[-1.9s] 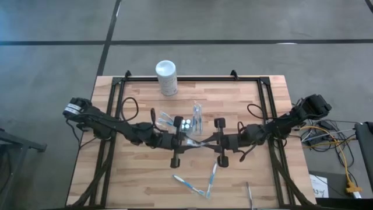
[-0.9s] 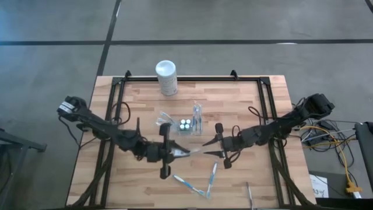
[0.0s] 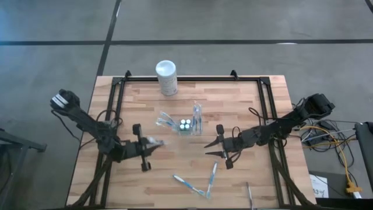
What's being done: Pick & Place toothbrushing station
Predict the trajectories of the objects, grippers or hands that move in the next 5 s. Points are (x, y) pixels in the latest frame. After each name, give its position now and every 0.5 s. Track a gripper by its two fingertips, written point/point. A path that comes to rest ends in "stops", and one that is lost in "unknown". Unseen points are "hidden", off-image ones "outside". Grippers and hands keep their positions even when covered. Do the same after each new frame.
wrapped blue toothbrush: (156, 142) (162, 135) (168, 129) (171, 128) (173, 130) (174, 131) (174, 131) (174, 131) (174, 132) (173, 129) (173, 125)
robot's left gripper: (163, 143)/(164, 144) (170, 127)/(171, 128) (174, 123)/(175, 123) (176, 124)/(177, 124) (175, 124)/(176, 124) (176, 124)/(179, 127) (168, 126)/(171, 130) (164, 130)/(165, 131) (174, 152)/(174, 152) (173, 129)/(173, 129) (174, 123)/(174, 123)

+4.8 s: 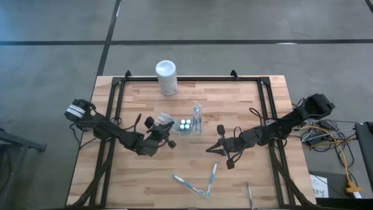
robot's left gripper: (174, 122)/(174, 122) (172, 134)/(172, 135) (146, 135)/(146, 135) (147, 142)/(147, 142) (147, 144)/(147, 145) (147, 144)/(147, 144) stops
robot's right gripper: (206, 151)/(206, 151) (206, 152)/(206, 152) (223, 142)/(223, 141) (235, 137)/(235, 137) (239, 134)/(239, 134) (240, 135)/(240, 135) (236, 132)/(236, 132) (227, 142)/(227, 142) (214, 166)/(213, 164) (216, 182)/(210, 177) (213, 186)/(207, 181)

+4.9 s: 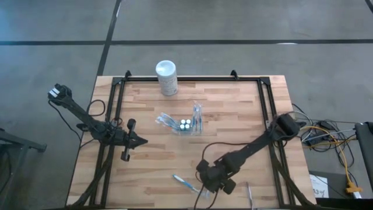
wrapped blue toothbrush: (212, 180) (212, 180) (211, 180) (212, 178) (228, 163) (252, 138) (251, 133) (246, 131) (243, 129) (237, 131) (225, 140)
blue and white toothbrush: (189, 185) (189, 185) (183, 181) stops
robot's left gripper: (147, 141)/(147, 142) (147, 141)/(147, 142) (147, 141)/(147, 142) (147, 141)/(147, 142) (147, 140)/(147, 141) (148, 139)/(148, 139) (149, 136)/(149, 136) (149, 136)/(149, 136) (149, 134)/(149, 134) (163, 140)/(163, 140) (186, 137)/(187, 139)
robot's right gripper: (214, 186)/(207, 181) (214, 185)/(208, 181) (214, 182)/(213, 181) (214, 181)/(214, 181) (222, 170)/(222, 169) (244, 140)/(244, 140) (245, 137)/(245, 136) (239, 132)/(239, 132) (236, 131)/(236, 131) (232, 132)/(232, 132) (216, 142)/(216, 142)

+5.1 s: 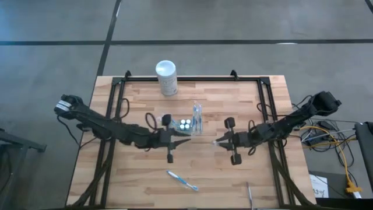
wrapped blue toothbrush: (221, 142) (218, 144) (214, 145) (209, 146) (207, 148) (197, 147) (169, 140) (154, 136) (150, 136) (156, 133) (188, 129)
robot's left gripper: (190, 136)/(190, 139) (199, 137)/(200, 149) (206, 136)/(207, 149) (207, 137)/(207, 148) (208, 147)/(208, 148) (204, 145)/(204, 146) (174, 141)/(174, 142) (156, 135)/(156, 136) (152, 135)/(152, 136) (155, 133)/(155, 134) (191, 127)/(191, 128)
robot's right gripper: (213, 143)/(213, 143) (210, 144)/(210, 144) (206, 146)/(206, 146) (203, 147)/(203, 147) (203, 148)/(203, 147) (208, 150)/(206, 141) (226, 143)/(225, 137) (234, 135)/(234, 135) stops

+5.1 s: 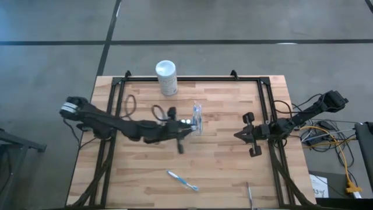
wrapped blue toothbrush: (195, 128) (200, 121) (200, 121) (201, 123) (201, 124) stops
robot's left gripper: (196, 125)/(197, 126) (203, 119)/(203, 120) (203, 120)/(203, 120) (203, 121)/(203, 122) (202, 121)/(204, 125) (202, 119)/(206, 127) (177, 134)/(177, 144) (152, 135)/(152, 136) (147, 129)/(147, 129) (147, 132)/(147, 132) (147, 135)/(147, 135)
robot's right gripper: (234, 135)/(234, 135) (234, 135)/(234, 135) (234, 135)/(234, 135) (234, 135)/(234, 135) (234, 135)/(234, 135) (234, 136)/(234, 135) (234, 136)/(234, 136) (232, 137)/(232, 137) (231, 139)/(231, 139) (225, 138)/(225, 138) (232, 154)/(232, 154)

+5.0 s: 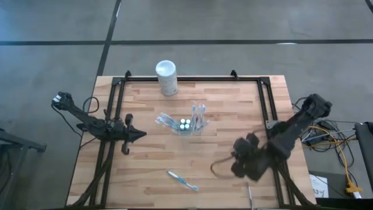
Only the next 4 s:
wrapped white toothbrush: (250, 197) hidden hidden hidden hidden hidden hidden hidden (213, 171)
robot's left gripper: (147, 135)/(147, 135) (147, 138)/(147, 139) (147, 139)/(147, 139) (147, 139)/(147, 139) (147, 139)/(147, 139) (147, 139)/(147, 139) (146, 141)/(146, 141) (144, 135)/(143, 137) (161, 144)/(159, 152)
robot's right gripper: (232, 154)/(232, 154) (234, 191)/(237, 187) (244, 202)/(253, 196) (245, 199)/(253, 194) (242, 196)/(243, 194) (221, 177)/(221, 177) (216, 175)/(216, 175) (212, 176)/(212, 173) (207, 178)/(207, 172)

